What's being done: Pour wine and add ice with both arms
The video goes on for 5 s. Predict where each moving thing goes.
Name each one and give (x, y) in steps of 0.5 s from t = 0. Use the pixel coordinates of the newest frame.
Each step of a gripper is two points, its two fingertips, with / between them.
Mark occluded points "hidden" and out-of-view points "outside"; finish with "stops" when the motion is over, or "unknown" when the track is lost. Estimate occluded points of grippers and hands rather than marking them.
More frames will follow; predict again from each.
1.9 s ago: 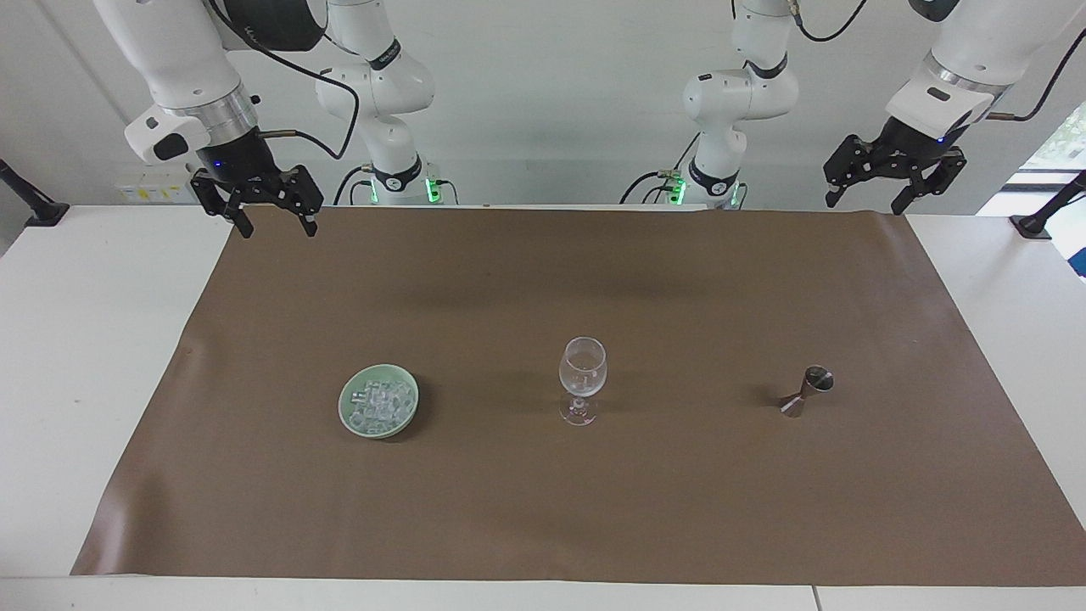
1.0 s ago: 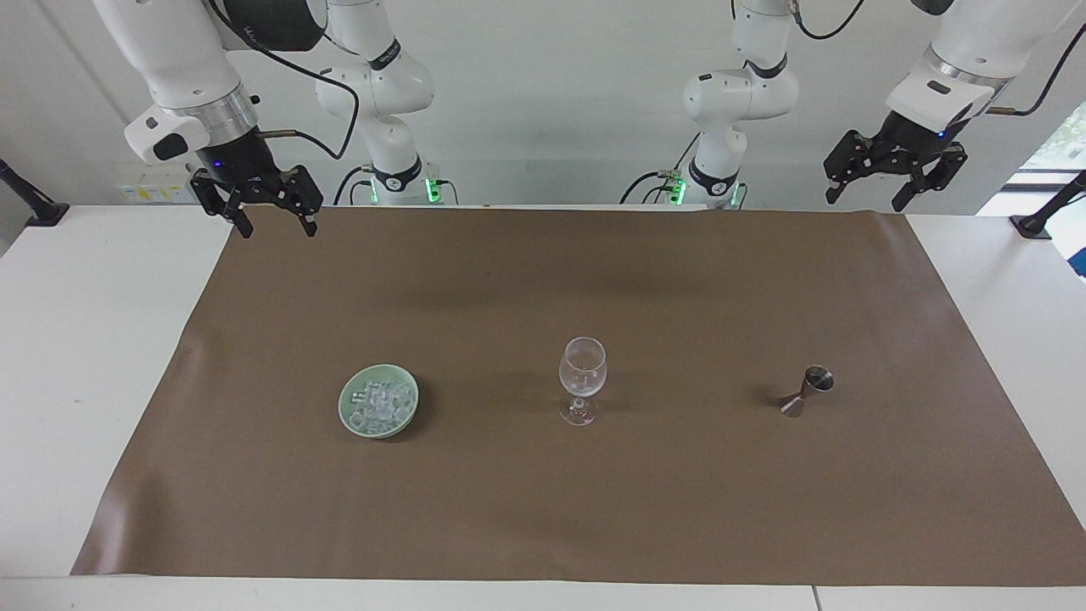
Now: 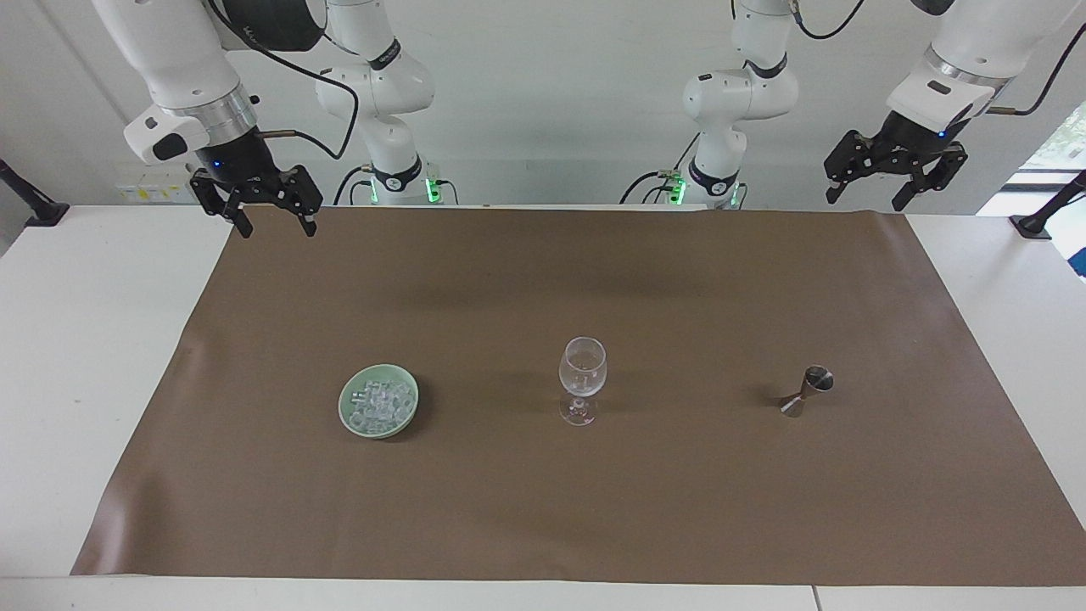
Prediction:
robot's left gripper: (836, 201)/(898, 207) (838, 209)/(900, 214) (844, 221)/(904, 226) (854, 246)/(911, 246) (858, 289)/(902, 278) (858, 308)/(871, 280) (858, 330)/(848, 290) (863, 344)/(845, 301) (865, 343)/(845, 299) stops

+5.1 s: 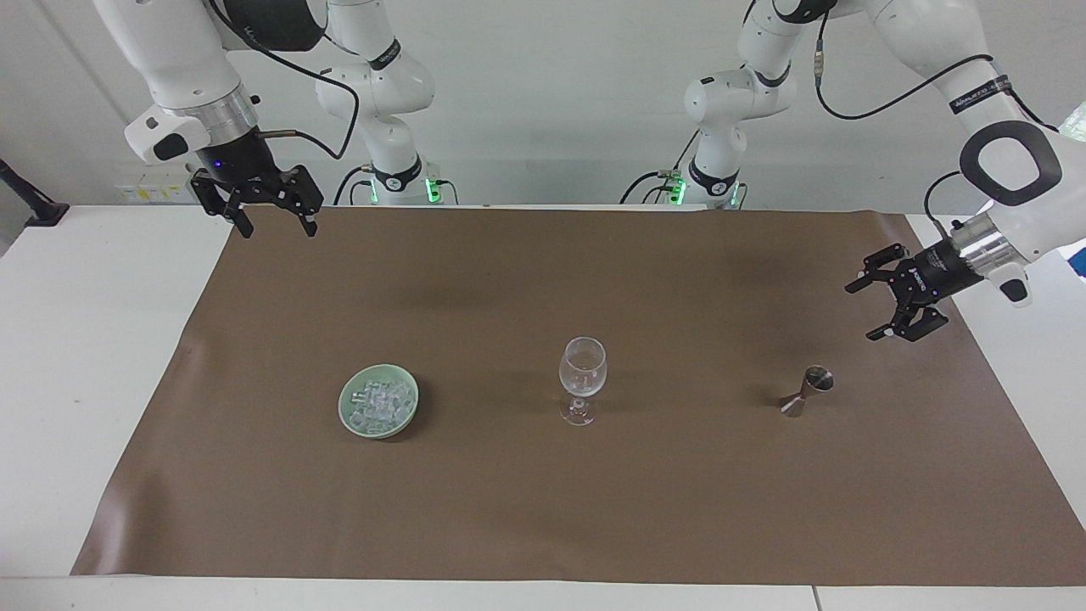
robot's left gripper: (871, 336)/(851, 293) (871, 341)/(852, 298) (857, 353)/(836, 309) (863, 367)/(838, 325) (860, 385)/(831, 344) (855, 401)/(822, 360) (838, 415)/(805, 374) (825, 421)/(792, 379) (820, 421)/(788, 381) stops

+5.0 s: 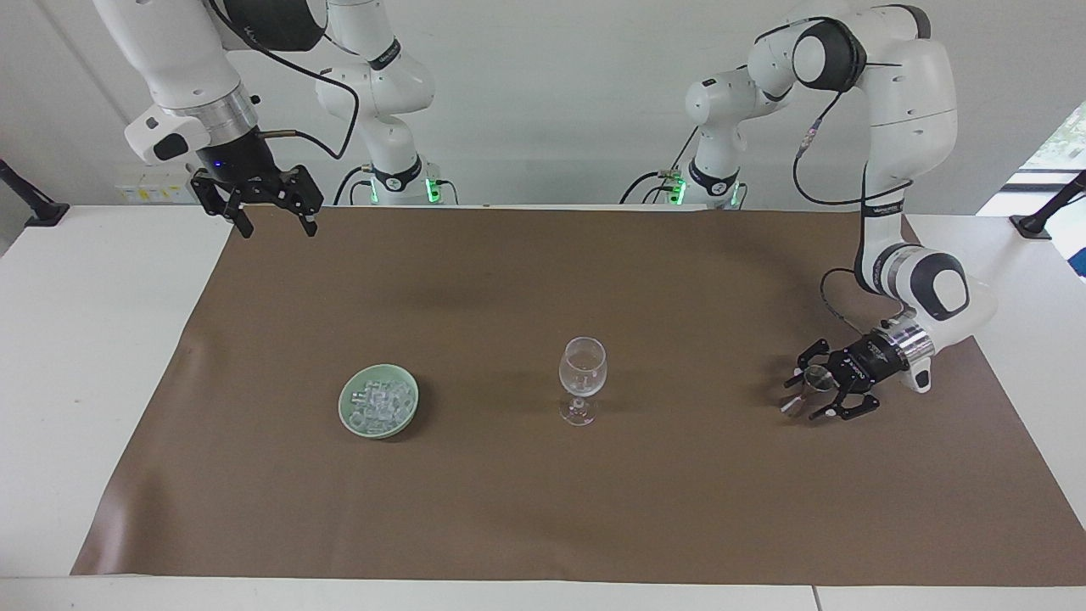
steel jigger: (806, 390) (806, 390) (806, 390) (806, 390) (807, 392) (808, 392) (808, 392) (795, 381) (786, 374) (731, 359) (688, 347)
robot's left gripper: (813, 418)/(789, 388) (811, 416)/(790, 391) (809, 414)/(792, 393) (807, 413)/(793, 395) (804, 409)/(796, 400) (803, 409)/(796, 399) (804, 409)/(796, 400) (785, 399)/(777, 388) (763, 387)/(755, 375) (715, 378)/(708, 367) (685, 365)/(678, 354)

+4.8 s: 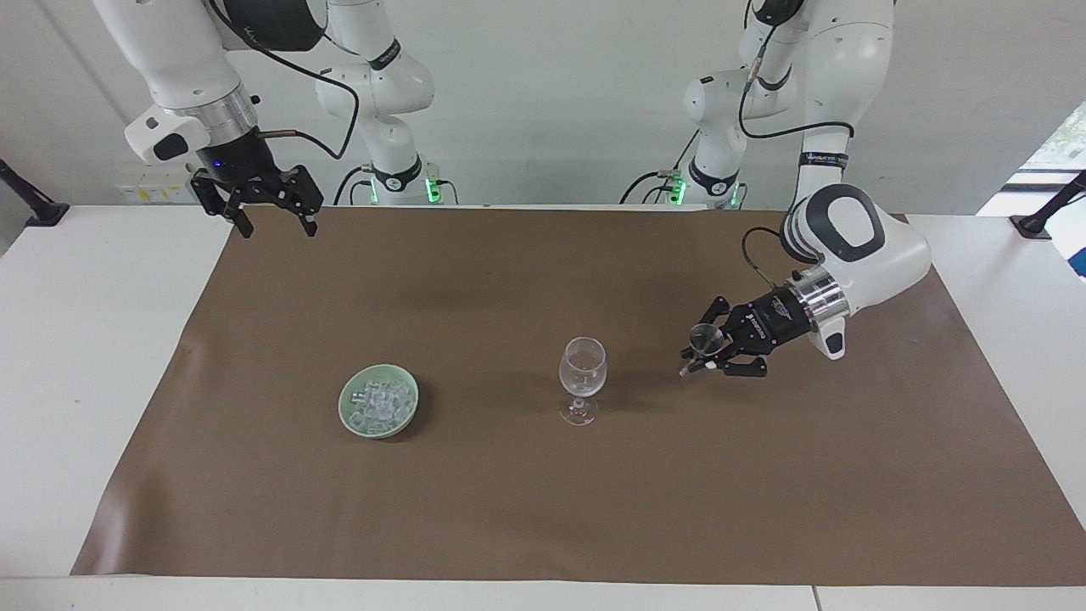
steel jigger: (697, 350) (674, 342) (654, 339) (645, 341) (643, 345) (641, 345) (635, 348) (628, 351) stops
robot's left gripper: (692, 370)/(686, 359) (671, 361)/(665, 350) (649, 361)/(643, 350) (637, 360)/(631, 349) (638, 367)/(631, 357) (636, 369)/(628, 359) (631, 372)/(623, 362) (624, 374)/(617, 365) (629, 378)/(621, 370) stops

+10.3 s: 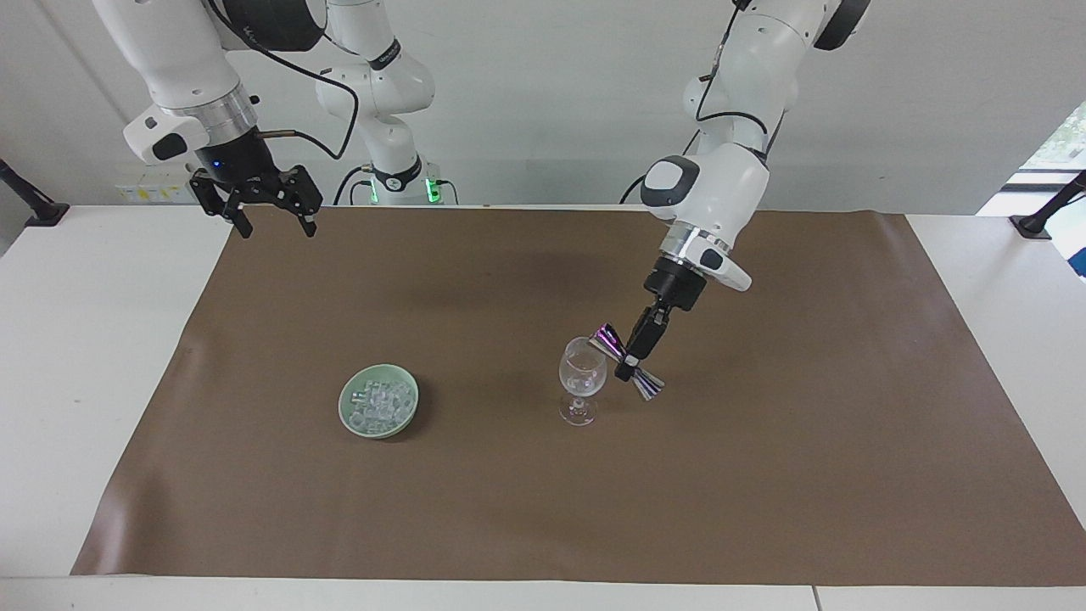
robot's right gripper: (250, 233)/(309, 232) (243, 235)/(302, 236) (244, 244)/(301, 247) (250, 245)/(307, 250) (251, 246)/(307, 250) (251, 246)/(307, 250) (248, 249)/(304, 253) (249, 252)/(306, 256) (292, 293)/(346, 299) (298, 320)/(351, 327) (311, 349)/(363, 354)

